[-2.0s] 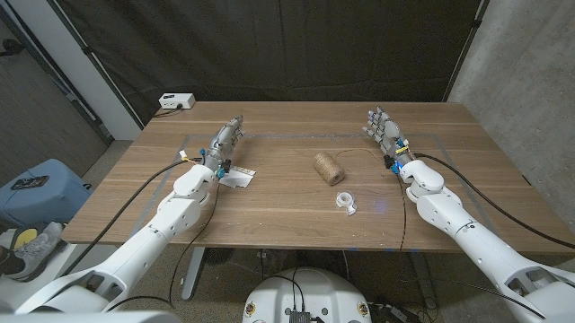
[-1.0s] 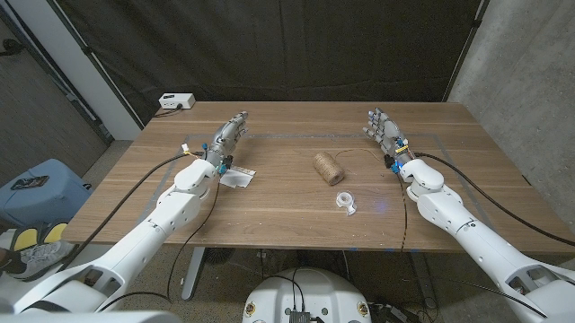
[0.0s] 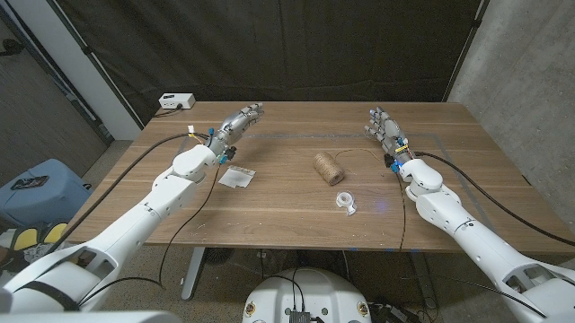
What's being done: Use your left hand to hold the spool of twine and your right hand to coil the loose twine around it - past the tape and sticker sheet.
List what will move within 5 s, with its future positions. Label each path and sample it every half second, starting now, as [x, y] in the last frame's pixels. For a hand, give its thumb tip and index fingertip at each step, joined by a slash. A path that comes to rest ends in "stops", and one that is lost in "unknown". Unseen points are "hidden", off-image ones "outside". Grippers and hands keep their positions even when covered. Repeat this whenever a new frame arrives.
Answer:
left robot hand: [259, 119]/[262, 104] [268, 114]/[272, 100] [276, 112]/[281, 97] [282, 113]/[289, 97] [286, 116]/[295, 99] [289, 118]/[302, 101] [292, 120]/[308, 103] [293, 122]/[311, 105] [294, 125]/[313, 108] [294, 128]/[316, 111] [295, 130]/[320, 115]
right robot hand: [365, 127]/[371, 111] [365, 125]/[371, 110] [366, 123]/[371, 108] [367, 121]/[373, 106] [369, 120]/[374, 105] [370, 119]/[376, 104] [372, 119]/[378, 103] [373, 117]/[380, 102] [374, 116]/[381, 101] [376, 115]/[383, 100] [379, 116]/[387, 100]

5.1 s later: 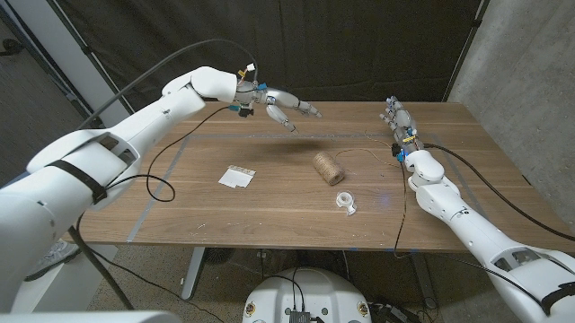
left robot hand: [296, 131]/[321, 116] [299, 142]/[324, 126] [301, 149]/[326, 133] [305, 151]/[330, 137] [308, 154]/[335, 139] [309, 157]/[338, 143] [311, 160]/[339, 146] [313, 163]/[342, 150] stops
right robot hand: [380, 116]/[387, 100] [383, 117]/[391, 102] [386, 119]/[395, 104] [391, 120]/[399, 105] [395, 121]/[403, 105] [398, 122]/[406, 105] [400, 123]/[408, 107] [403, 125]/[412, 110] [408, 128]/[417, 113] [410, 130]/[421, 116] [413, 132]/[424, 117]

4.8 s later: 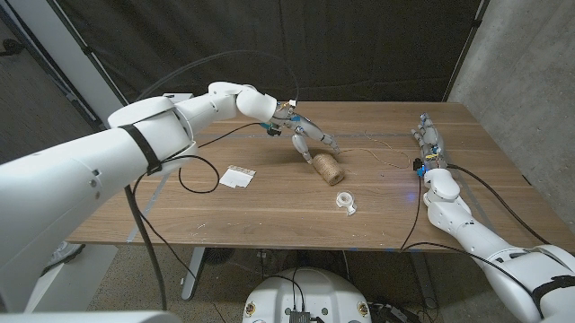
right robot hand: [411, 131]/[422, 117] [414, 133]/[426, 118] [419, 135]/[431, 121] [421, 137]/[434, 123] [423, 139]/[437, 126] [425, 140]/[438, 126] [426, 140]/[440, 127] stops

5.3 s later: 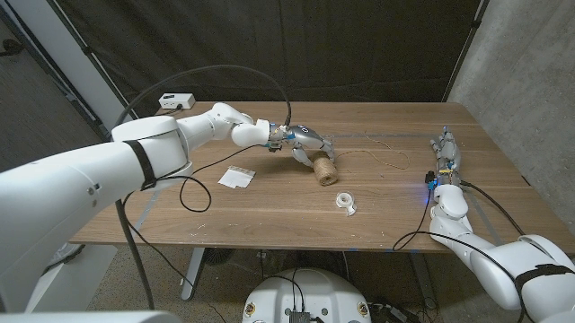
spool of brown twine: [324, 170] [324, 167] [324, 165] [324, 162] [324, 159] [326, 156] [326, 155] [326, 153] [328, 148] [330, 143] [330, 139]
left robot hand: [313, 166]/[333, 161] [312, 164]/[333, 160] [312, 161]/[333, 157] [313, 159]/[333, 153] [313, 156]/[332, 150] [314, 153]/[334, 147] [313, 151]/[334, 145] [313, 150]/[334, 142] [314, 146]/[335, 137] [315, 141]/[336, 131] [316, 138]/[337, 127]
right robot hand: [430, 142]/[445, 128] [427, 142]/[442, 129] [425, 141]/[438, 127] [424, 133]/[435, 119] [423, 124]/[433, 109] [418, 122]/[428, 107] [415, 121]/[424, 105] [412, 120]/[420, 103] [408, 117]/[415, 101] [403, 115]/[410, 99] [398, 114]/[404, 98]

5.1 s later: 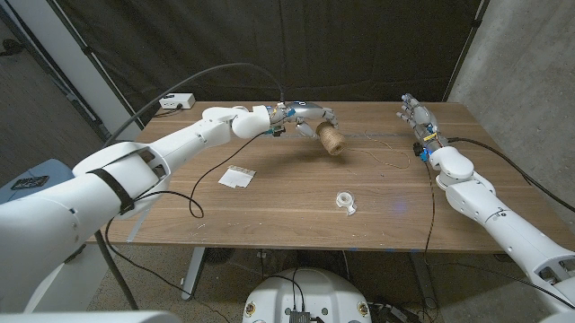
spool of brown twine: [331, 138] [332, 133] [333, 128] [334, 122] [334, 117] [335, 113] [335, 109] [336, 105] [338, 101] [338, 99] [335, 98]
left robot hand: [316, 137]/[337, 127] [318, 132]/[338, 122] [320, 128]/[338, 117] [320, 124]/[338, 111] [321, 120]/[338, 106] [321, 116]/[338, 103] [322, 113]/[339, 100] [323, 109]/[340, 95] [325, 106]/[341, 91] [326, 105]/[341, 90] [323, 103]/[337, 88]
right robot hand: [397, 114]/[403, 98] [393, 111]/[399, 94] [390, 110]/[395, 94] [385, 112]/[388, 97] [380, 116]/[381, 101] [376, 120]/[376, 106] [374, 124]/[372, 111] [372, 126]/[369, 112] [369, 127]/[365, 113] [364, 129]/[360, 114] [358, 130]/[353, 115]

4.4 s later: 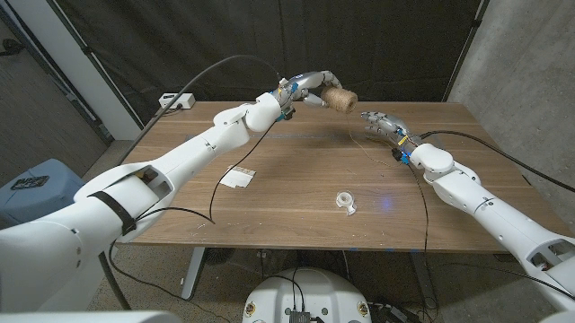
spool of brown twine: [339, 100] [335, 98] [333, 96] [332, 94] [333, 92] [334, 89] [336, 87] stops
left robot hand: [326, 105]/[341, 90] [323, 103]/[338, 89] [321, 102]/[335, 87] [321, 100]/[333, 85] [321, 98]/[333, 82] [323, 96]/[335, 80] [324, 93]/[337, 77] stops
right robot hand: [366, 128]/[361, 114] [359, 129]/[354, 115] [353, 130]/[349, 116] [347, 131]/[343, 116] [342, 131]/[338, 117] [338, 132]/[334, 118] [339, 131]/[335, 117] [339, 129]/[336, 115] [340, 127]/[336, 113] [337, 127]/[333, 114] [334, 130]/[330, 117]

